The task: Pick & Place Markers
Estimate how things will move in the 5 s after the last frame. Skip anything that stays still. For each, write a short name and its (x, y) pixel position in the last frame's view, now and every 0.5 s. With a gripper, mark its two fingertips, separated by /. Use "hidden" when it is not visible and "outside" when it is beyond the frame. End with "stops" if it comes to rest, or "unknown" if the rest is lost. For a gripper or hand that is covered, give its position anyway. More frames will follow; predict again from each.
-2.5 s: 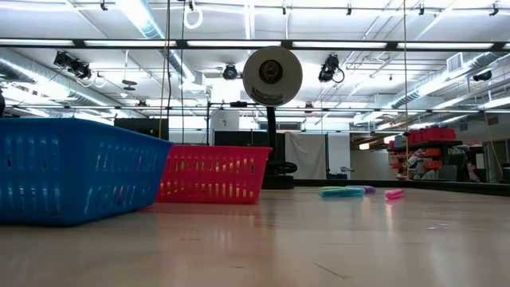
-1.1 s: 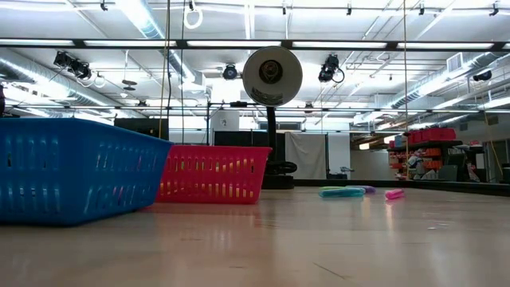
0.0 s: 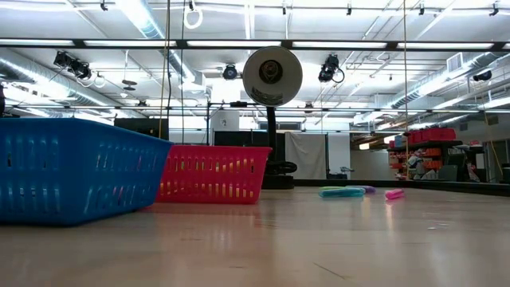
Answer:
pink marker: hidden hidden (196, 1) (188, 18) (183, 61) (189, 102) (206, 135) (218, 147) hidden hidden hidden
robot's left gripper: outside outside outside (206, 18)/(206, 13) (200, 69)/(199, 66) (202, 110)/(201, 108) (217, 141)/(216, 141) (229, 156)/(228, 156) (219, 154)/(216, 148) (264, 58)/(263, 42) outside

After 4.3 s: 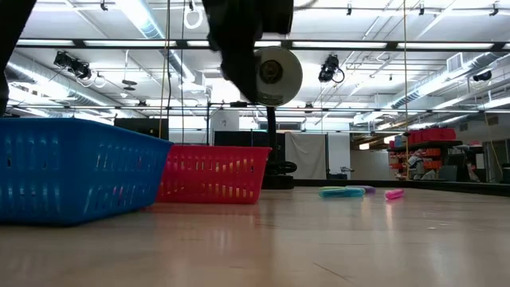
robot's left gripper: (251, 100)/(251, 88) (272, 4)/outside outside outside outside outside outside outside outside outside outside
robot's right gripper: outside outside outside outside outside (339, 34)/(355, 42) (340, 72)/(357, 76) (340, 109)/(357, 111) (342, 141)/(361, 143) (345, 168)/(363, 167) (343, 188)/(362, 187)

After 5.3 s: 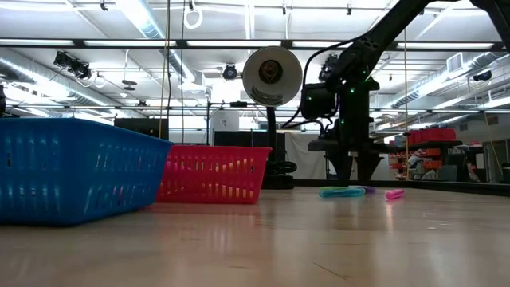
purple marker: (361, 189) (373, 182) (381, 168) (370, 128) (349, 91) (327, 48) hidden hidden hidden hidden hidden
robot's right gripper: (345, 190)/(361, 190) (358, 190)/(359, 190) (374, 169)/(375, 169) (366, 130)/(367, 130) (345, 91)/(345, 92) (322, 55)/(322, 56) outside outside outside outside outside

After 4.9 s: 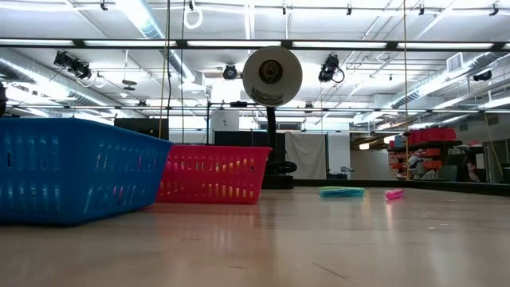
purple marker: hidden hidden hidden hidden hidden (171, 52) (169, 87) (170, 123) hidden hidden hidden
robot's left gripper: outside outside outside outside (204, 18)/(204, 15) (164, 58)/(163, 56) (173, 85)/(172, 83) (166, 130)/(165, 129) (164, 163)/(162, 163) (163, 165)/(158, 164) (160, 157)/(155, 155)

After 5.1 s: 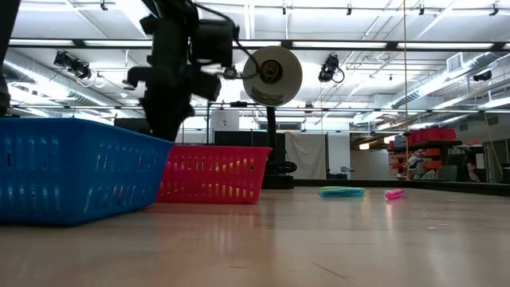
robot's left gripper: (168, 148)/(163, 146) (218, 70)/(216, 62) outside outside outside outside stops
robot's right gripper: outside outside outside outside outside outside (378, 2)/(368, 9) (395, 28)/(376, 35) (415, 114)/(389, 116) (416, 167)/(390, 166) (406, 200)/(382, 198)

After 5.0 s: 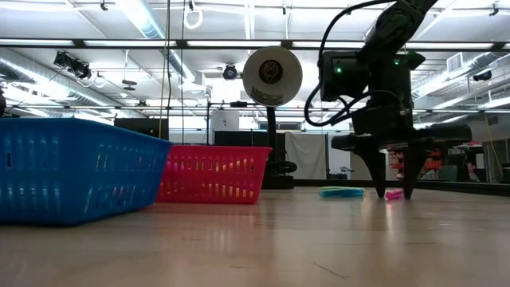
pink marker: (394, 194) (395, 183) (389, 156) (355, 66) (324, 2) hidden hidden hidden hidden hidden hidden
robot's right gripper: (406, 200)/(382, 198) (385, 199)/(384, 199) (391, 162)/(390, 162) (351, 65)/(350, 66) outside outside outside outside outside outside outside

